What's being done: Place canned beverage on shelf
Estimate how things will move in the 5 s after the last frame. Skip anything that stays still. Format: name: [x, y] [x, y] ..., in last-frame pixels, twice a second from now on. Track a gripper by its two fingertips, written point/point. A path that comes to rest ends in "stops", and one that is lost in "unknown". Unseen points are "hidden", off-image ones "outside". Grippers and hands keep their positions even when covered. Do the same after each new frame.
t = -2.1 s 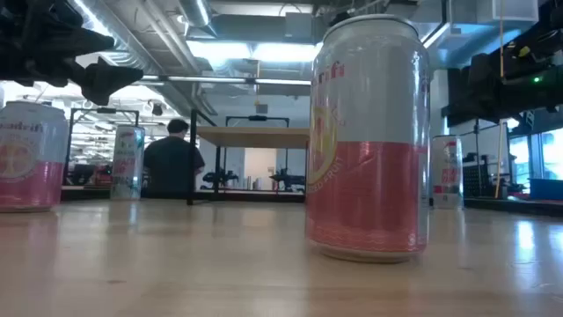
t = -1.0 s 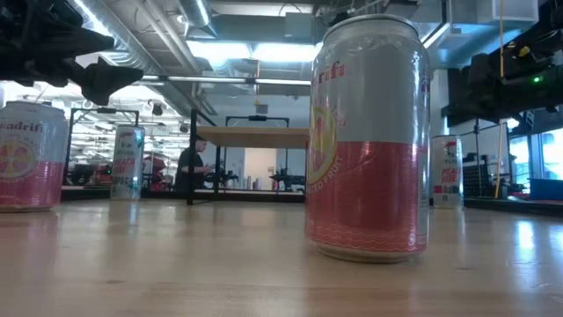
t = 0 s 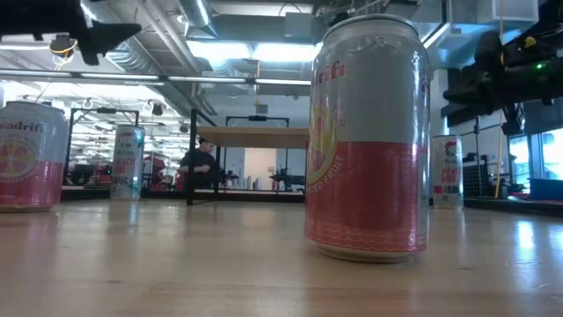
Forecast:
red Coca-Cola can: hidden hidden hidden hidden hidden hidden hidden [320, 180] [314, 185] [307, 190] [296, 190]
robot's left gripper: [145, 25]/outside outside outside [295, 30]/outside [310, 99]/[329, 80] [320, 136]/[343, 122] [325, 140]/[347, 127] [328, 150]/[350, 140] [329, 135]/[341, 125] [317, 129]/[308, 134] [307, 155]/[287, 165]
robot's right gripper: [443, 95]/[443, 95] [445, 85]/[445, 86] [439, 49]/[439, 50] [431, 29]/[431, 29] [425, 36]/[424, 36] [424, 46]/[423, 47] [424, 47]/[423, 48] [424, 49]/[424, 49] stops

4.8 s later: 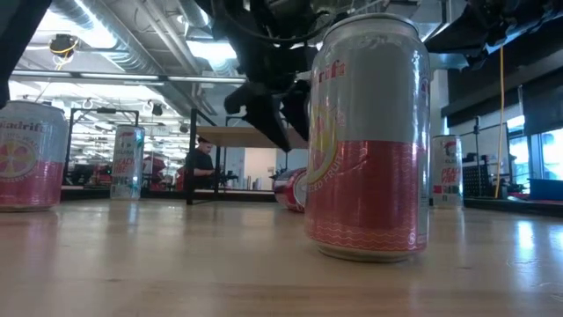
red Coca-Cola can: [300, 190] [289, 190] [284, 191] [295, 143] [307, 94] [310, 18] [295, 3] [290, 0] stops
robot's left gripper: [309, 143]/[290, 152] [301, 184]/[275, 194] [297, 200]/[275, 209] [306, 188]/[296, 194] [322, 93]/[325, 90] [310, 15]/outside outside outside outside outside outside
robot's right gripper: [422, 51]/[422, 52] [418, 56]/[418, 57] [413, 65]/[413, 65] [412, 66]/[412, 66] [402, 35]/[402, 35] [391, 7]/[391, 8] outside outside outside outside outside

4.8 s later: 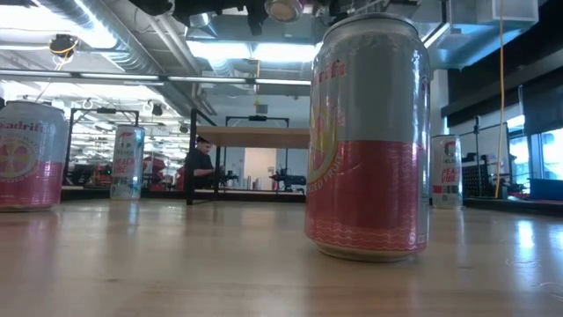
robot's left gripper: outside [286, 24]/outside [283, 39]/[287, 13] [287, 34]/[290, 8] [286, 36]/[291, 9] [287, 33]/[290, 6] [300, 10]/outside outside outside outside outside
robot's right gripper: outside outside/[322, 4] [333, 55]/[349, 62] [340, 89]/[357, 96] [344, 99]/[362, 105] [343, 79]/[366, 88] outside/[370, 8] outside outside outside outside

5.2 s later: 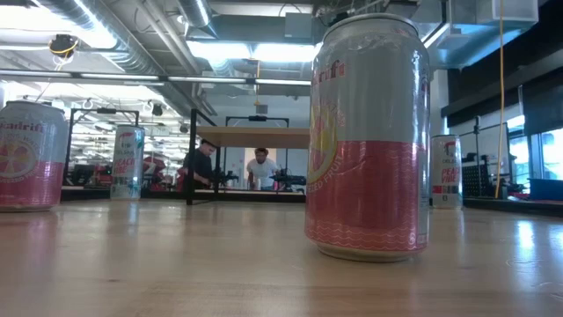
red Coca-Cola can: hidden hidden hidden hidden hidden hidden [230, 0] [268, 0] [281, 0] [302, 0] [363, 0]
robot's left gripper: outside outside outside outside outside outside outside outside [274, 2]/outside [258, 10]/outside [217, 6]/outside
robot's right gripper: outside outside outside outside outside outside outside outside/[290, 7] outside/[287, 17] outside/[301, 2] [360, 18]/[378, 24]

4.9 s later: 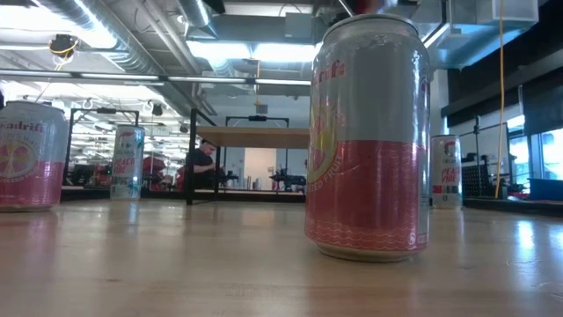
robot's left gripper: [221, 11]/outside outside outside outside outside outside outside outside outside outside outside
robot's right gripper: outside/[371, 6] [361, 79]/[383, 84] [358, 106]/[380, 111] [355, 108]/[385, 114] [352, 88]/[380, 92] [351, 68]/[376, 72] [353, 84]/[380, 88] [351, 91]/[378, 94] [351, 93]/[383, 94] [344, 48]/[371, 57] outside

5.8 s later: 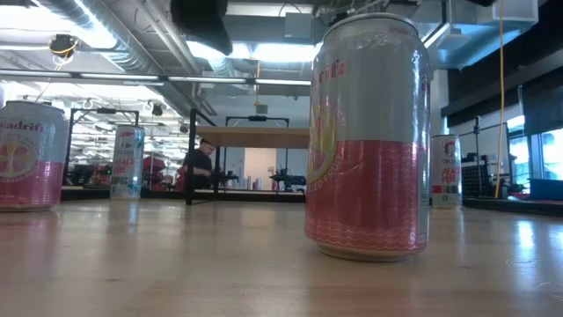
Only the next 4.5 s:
pink and white Spindrift can: [369, 138] [369, 138] [371, 138] [369, 139] [361, 141] [360, 141] [360, 142] [352, 122] [332, 71] [312, 20]
robot's left gripper: [230, 60]/[206, 16] [273, 132]/[262, 107] [297, 140]/[263, 77] [250, 142]/[204, 83] [286, 133]/[249, 43] [235, 114]/[198, 45] [259, 124]/[248, 74] [228, 88]/outside outside outside
robot's right gripper: outside [537, 29]/[469, 115] [439, 140]/[429, 163] [474, 105]/[438, 137] [418, 139]/[408, 147] [452, 27]/[415, 82] [338, 53]/[350, 93] [330, 103]/[339, 123] outside/[331, 22] outside

